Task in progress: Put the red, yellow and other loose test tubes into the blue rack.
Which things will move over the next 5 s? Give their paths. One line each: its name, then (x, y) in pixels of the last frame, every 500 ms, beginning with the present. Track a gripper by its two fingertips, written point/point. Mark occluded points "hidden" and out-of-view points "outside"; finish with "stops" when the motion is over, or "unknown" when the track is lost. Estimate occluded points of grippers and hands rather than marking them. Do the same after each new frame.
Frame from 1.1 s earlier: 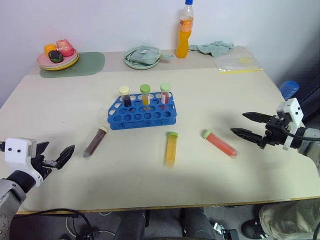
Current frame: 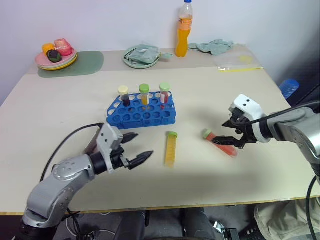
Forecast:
red test tube with green cap: (221, 144) (221, 144) (198, 112) (179, 102) (164, 101) (163, 102) (166, 109) (164, 109) (162, 109) stops
yellow test tube with green cap: (171, 149) (171, 149) (171, 149) (170, 149) (169, 149) (169, 149) (170, 149) (169, 149) (168, 149) (164, 137) (150, 111)
left gripper: (138, 134)/(154, 151) (162, 149)/(174, 175) (147, 139)/(162, 157) (131, 127)/(148, 140) (124, 121)/(142, 132) (123, 126)/(142, 136) (124, 127)/(142, 139) (131, 138)/(146, 154) (132, 145)/(145, 162) (125, 139)/(140, 154) (109, 129)/(128, 139)
right gripper: (211, 141)/(222, 125) (211, 143)/(215, 140) (191, 113)/(199, 105) (173, 100)/(181, 95) (158, 97)/(168, 94) (158, 100)/(169, 95) (166, 106)/(184, 94) (169, 135)/(179, 130) (161, 140)/(164, 135) (158, 131)/(164, 123) (144, 108)/(153, 101)

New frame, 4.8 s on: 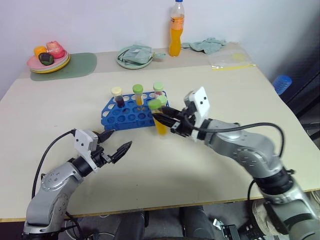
red test tube with green cap: (161, 109) hidden hidden hidden hidden (161, 109) (164, 109) (168, 109) stops
yellow test tube with green cap: (158, 118) (139, 101) (138, 103) (137, 105) (139, 110) (141, 112) (144, 111) stops
dark brown test tube with cream cap: (89, 145) (90, 143) (90, 144) (89, 145) (89, 145) (89, 145) (88, 126) (87, 102) (106, 88) (112, 96) (118, 105)
left gripper: (115, 130)/(133, 141) (101, 127)/(120, 136) (103, 127)/(122, 137) (106, 128)/(125, 139) (98, 132)/(110, 139) (89, 136)/(92, 140) (89, 122)/(94, 124) (85, 102)/(94, 102) (101, 89)/(112, 89) (106, 95)/(121, 95) (111, 100)/(130, 102)
right gripper: (151, 114)/(161, 107) (132, 98)/(141, 91) (131, 100)/(140, 93) (130, 101)/(138, 95) (133, 113)/(144, 97) (139, 125)/(150, 101) (147, 134)/(155, 111) (148, 137)/(157, 115) (151, 139)/(160, 118) (153, 137)/(163, 117) (155, 136)/(166, 117)

